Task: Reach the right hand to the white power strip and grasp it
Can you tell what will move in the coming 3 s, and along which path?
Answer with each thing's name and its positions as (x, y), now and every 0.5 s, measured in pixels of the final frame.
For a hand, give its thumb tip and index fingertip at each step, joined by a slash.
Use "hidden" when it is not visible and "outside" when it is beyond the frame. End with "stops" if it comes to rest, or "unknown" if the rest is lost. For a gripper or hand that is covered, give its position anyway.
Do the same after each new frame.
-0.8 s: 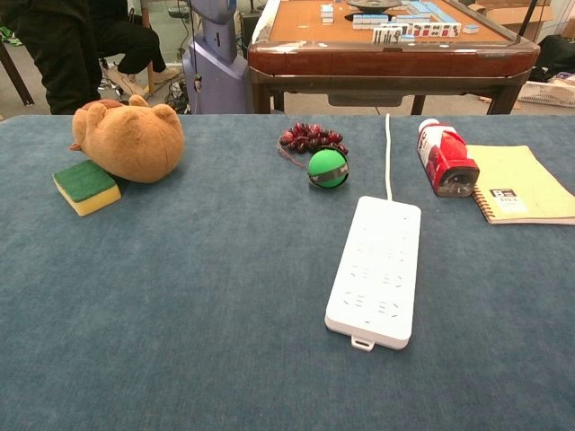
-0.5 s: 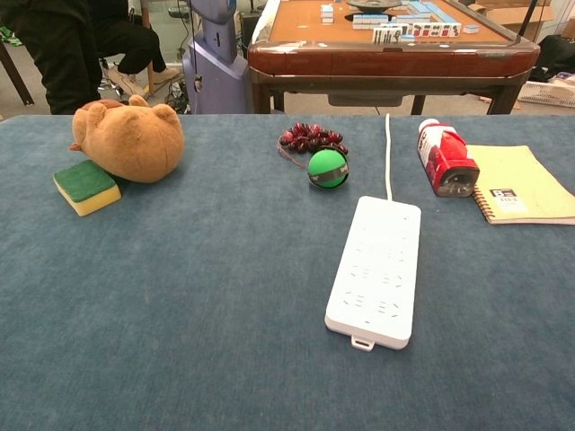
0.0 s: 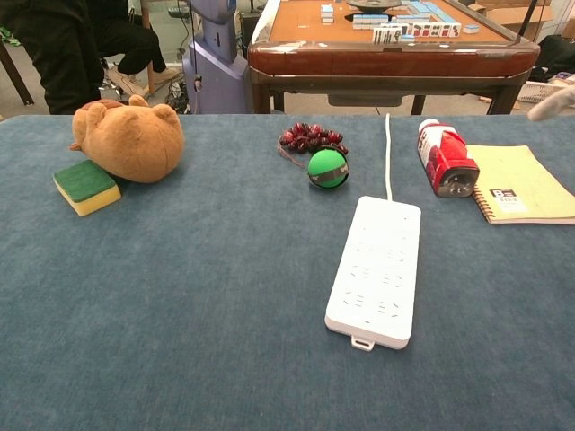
white five-fingered robot hand: (573, 133)/(532, 118) (464, 155)/(422, 154) (409, 183)/(378, 186) (410, 201)/(391, 212) (408, 201)/(390, 212) (406, 202)/(388, 214) (407, 196)/(390, 207)

